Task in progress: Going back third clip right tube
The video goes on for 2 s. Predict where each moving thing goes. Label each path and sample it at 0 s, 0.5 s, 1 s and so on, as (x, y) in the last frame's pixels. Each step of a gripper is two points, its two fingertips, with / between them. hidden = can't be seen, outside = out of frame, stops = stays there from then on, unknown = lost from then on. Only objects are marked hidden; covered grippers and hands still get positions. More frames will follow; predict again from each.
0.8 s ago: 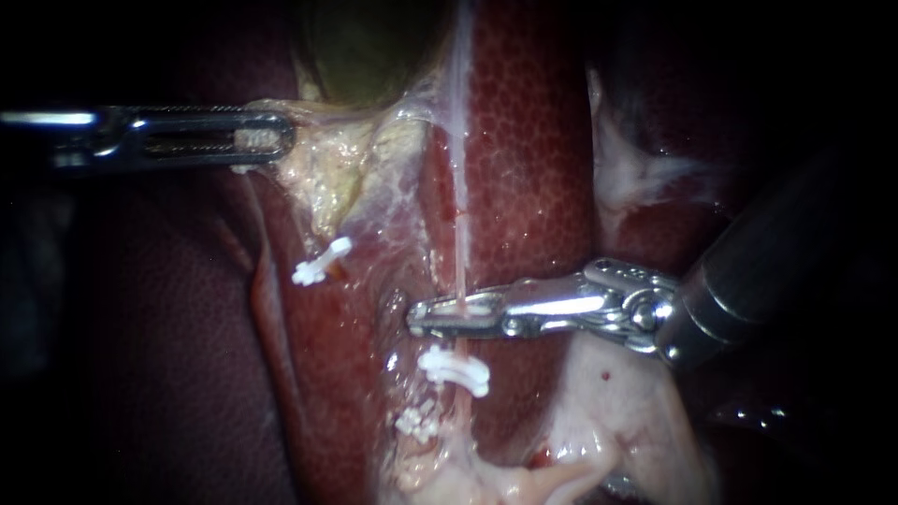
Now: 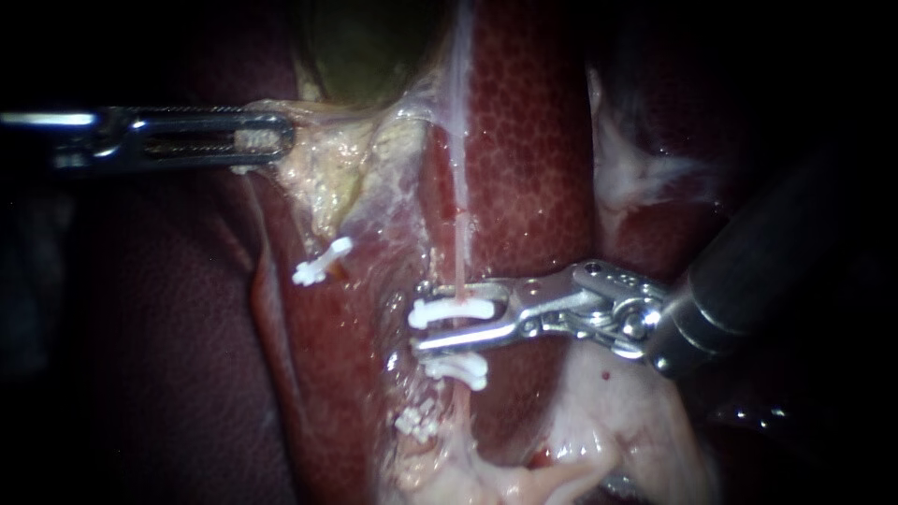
gallbladder neck tissue with clipped duct: (337, 166) (337, 166) (338, 167) (363, 186) (378, 196)
left gripper: (290, 128)/(292, 142) (290, 129)/(292, 142) (294, 130)/(295, 143) (336, 157)/(338, 169) (362, 173)/(364, 185)
right gripper: (417, 299)/(414, 345) (458, 278)/(460, 342) (515, 247)/(521, 325) (529, 238)/(535, 319) (529, 236)/(534, 318)

